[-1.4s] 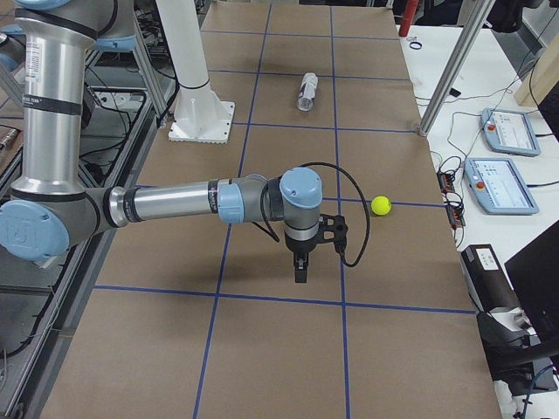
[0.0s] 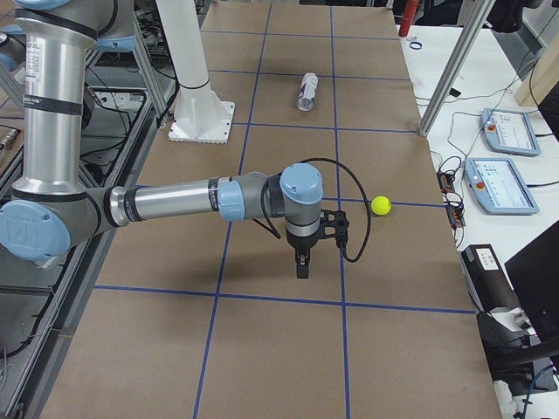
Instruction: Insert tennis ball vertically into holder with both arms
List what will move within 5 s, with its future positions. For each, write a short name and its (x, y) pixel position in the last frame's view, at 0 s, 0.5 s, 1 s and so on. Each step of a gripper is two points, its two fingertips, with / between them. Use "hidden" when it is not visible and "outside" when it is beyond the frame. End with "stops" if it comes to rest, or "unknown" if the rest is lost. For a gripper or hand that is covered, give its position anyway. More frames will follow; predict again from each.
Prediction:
robot's left gripper: outside (342, 4)/(333, 9) (351, 28)/(338, 35) (343, 55)/(326, 60) (332, 71)/(314, 75) (324, 80)/(305, 82) (319, 85)/(300, 86) (317, 88)/(298, 90) (315, 91)/(296, 92) (310, 95)/(292, 95) (310, 98)/(291, 97)

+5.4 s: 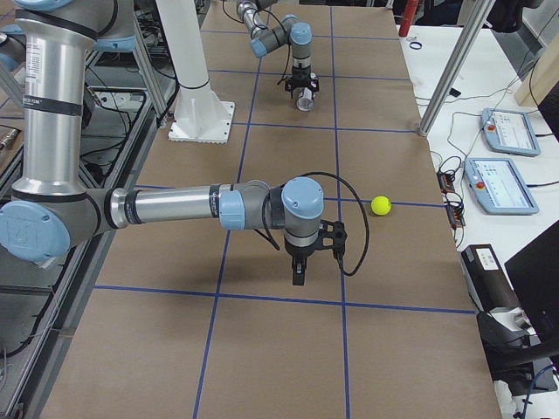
clear tennis ball can: (307, 92) (307, 92) (307, 92) (307, 92) (308, 93) (310, 93) (313, 94) (317, 94) (324, 91) stops
robot's left gripper: (311, 99)/(292, 99) (311, 101)/(293, 100) (312, 105)/(294, 105) (313, 106)/(295, 105) (313, 105)/(298, 105) (318, 98)/(302, 100) (323, 95)/(307, 101) (332, 83)/(316, 90) (337, 72)/(322, 79) (341, 71)/(328, 77) (339, 76)/(326, 82)
robot's right gripper: (300, 250)/(299, 280) (300, 250)/(299, 280) (301, 250)/(300, 280) (301, 250)/(300, 279) (301, 250)/(300, 279) (302, 247)/(302, 277) (305, 244)/(304, 274) (307, 241)/(307, 271) (308, 238)/(309, 268) stops

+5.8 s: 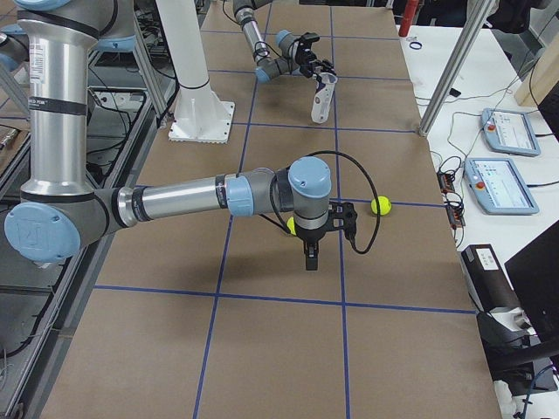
robot's left gripper: (334, 77)/(321, 81) (334, 76)/(322, 81) (335, 79)/(322, 83) (335, 78)/(323, 83) (336, 77)/(322, 82) (336, 76)/(322, 81) (336, 68)/(321, 73) (330, 55)/(314, 61) (325, 63)/(310, 69) (321, 74)/(306, 80) (318, 78)/(303, 83)
robot's right gripper: (311, 236)/(312, 266) (311, 237)/(312, 266) (310, 238)/(312, 267) (311, 238)/(312, 268) (310, 238)/(312, 268) (310, 239)/(312, 268) (310, 238)/(312, 268) (311, 238)/(311, 268) (310, 239)/(311, 268) (313, 235)/(315, 265) (323, 222)/(327, 249)

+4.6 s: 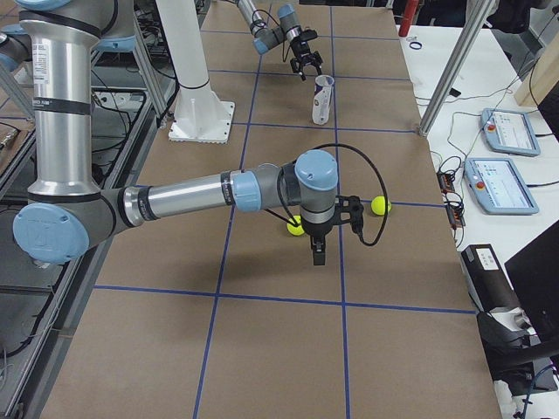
yellow tennis ball: (297, 225) (297, 225) (297, 225) (297, 225) (297, 225) (297, 225) (297, 224) (297, 224) (301, 215) (313, 195) (325, 175)
robot's left gripper: (319, 76)/(304, 82) (317, 78)/(302, 83) (317, 78)/(302, 84) (317, 79)/(302, 84) (317, 79)/(302, 84) (317, 79)/(303, 84) (317, 78)/(303, 84) (317, 78)/(303, 84) (317, 78)/(303, 84) (317, 80)/(303, 85) (316, 90)/(301, 95)
robot's right gripper: (319, 230)/(322, 259) (320, 214)/(323, 242) (309, 194)/(310, 218) (299, 208)/(301, 230) (295, 212)/(299, 234) (293, 215)/(297, 236) (294, 216)/(299, 236) (295, 217)/(299, 237) (300, 210)/(304, 225) (317, 185)/(321, 200) (330, 163)/(334, 178)

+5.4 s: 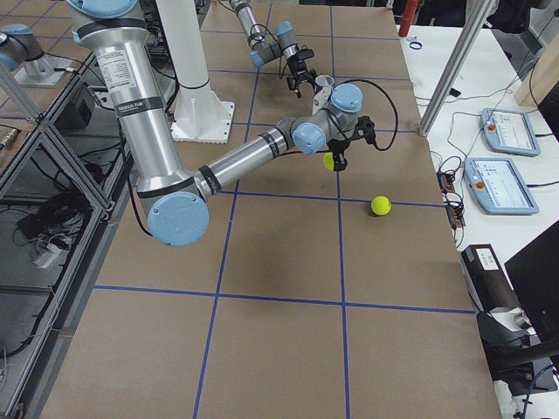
yellow tennis ball: (333, 161) (335, 156) (336, 154) (336, 154) (336, 154) (337, 153) (337, 152) (338, 145) (341, 132) (337, 103) (334, 79)
robot's left gripper: (316, 93)/(301, 99) (320, 97)/(306, 104) (321, 97)/(306, 104) (325, 98)/(311, 106) (327, 100)/(313, 108) stops
robot's right gripper: (332, 153)/(337, 169) (334, 149)/(339, 165) (334, 147)/(339, 163) (334, 147)/(339, 163) (334, 147)/(339, 163) (334, 147)/(339, 163) (335, 147)/(340, 163) (337, 141)/(342, 157) (340, 127)/(345, 143) (337, 95)/(340, 111) (335, 70)/(337, 85)

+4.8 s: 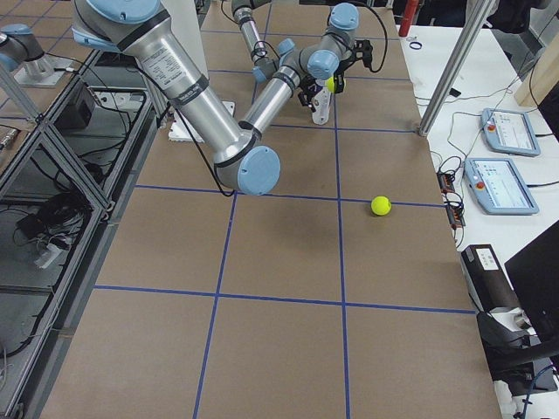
yellow tennis ball: (335, 85) (333, 72) (331, 64) (329, 67) (326, 71) (325, 74) (325, 80) (323, 101) (321, 114) stops
robot's right gripper: (335, 80)/(337, 95) (335, 60)/(336, 75) (331, 58)/(332, 72) (328, 63)/(329, 75) (326, 66)/(327, 79) (325, 70)/(327, 82) (325, 68)/(326, 81) (325, 63)/(327, 81) (325, 62)/(327, 79) (325, 62)/(327, 79) (341, 73)/(342, 90)

